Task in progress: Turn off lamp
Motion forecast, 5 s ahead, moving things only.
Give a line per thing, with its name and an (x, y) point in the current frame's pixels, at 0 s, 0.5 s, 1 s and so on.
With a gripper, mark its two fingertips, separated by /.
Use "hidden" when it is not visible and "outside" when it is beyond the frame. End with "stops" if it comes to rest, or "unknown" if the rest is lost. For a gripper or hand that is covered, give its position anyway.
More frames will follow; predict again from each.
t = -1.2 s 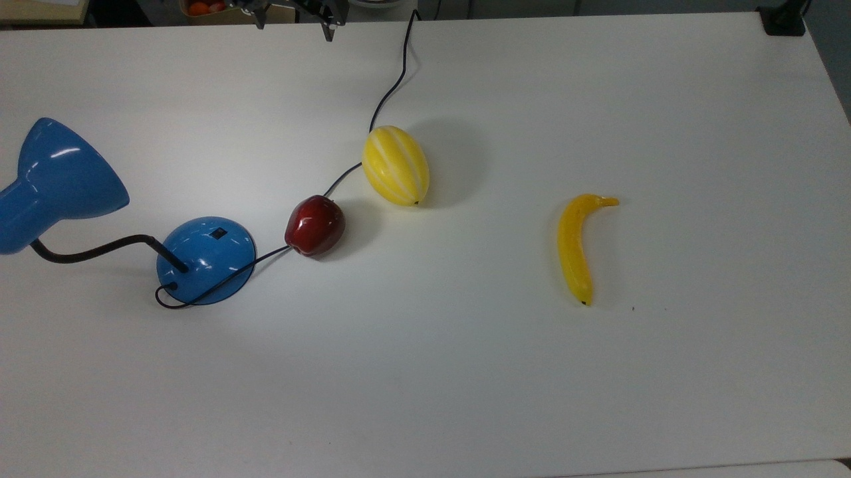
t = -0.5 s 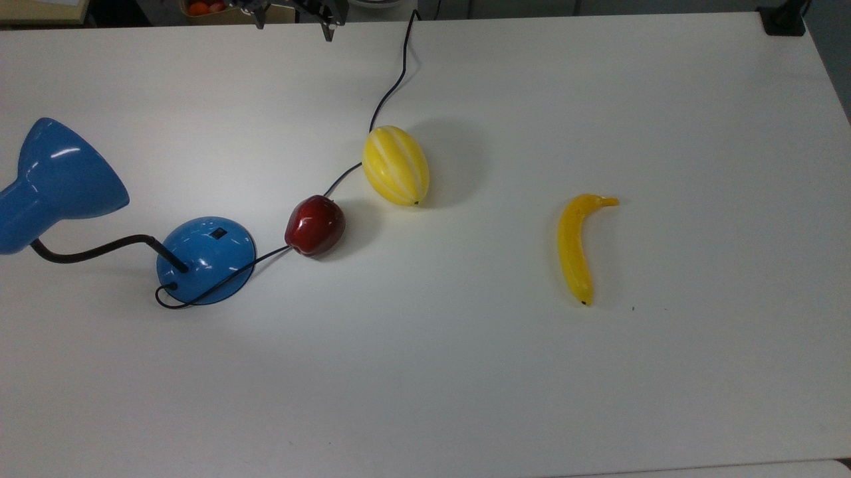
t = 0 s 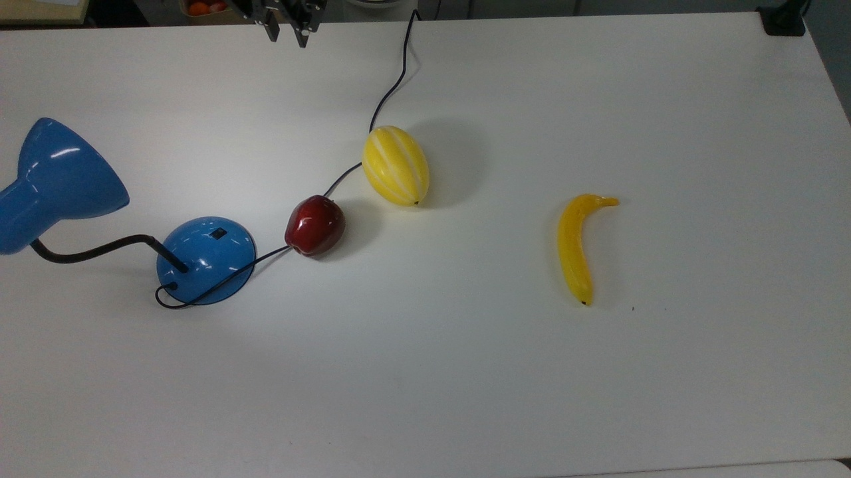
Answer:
gripper: (275, 38)/(304, 44) (252, 90)/(253, 90) (219, 168)/(220, 168) (206, 224)/(207, 224) (212, 231)/(213, 231) (220, 234)/(221, 234) (226, 231)/(227, 231) (231, 227)/(232, 227) (230, 191)/(232, 192) (248, 88)/(297, 105) (276, 40)/(341, 51)

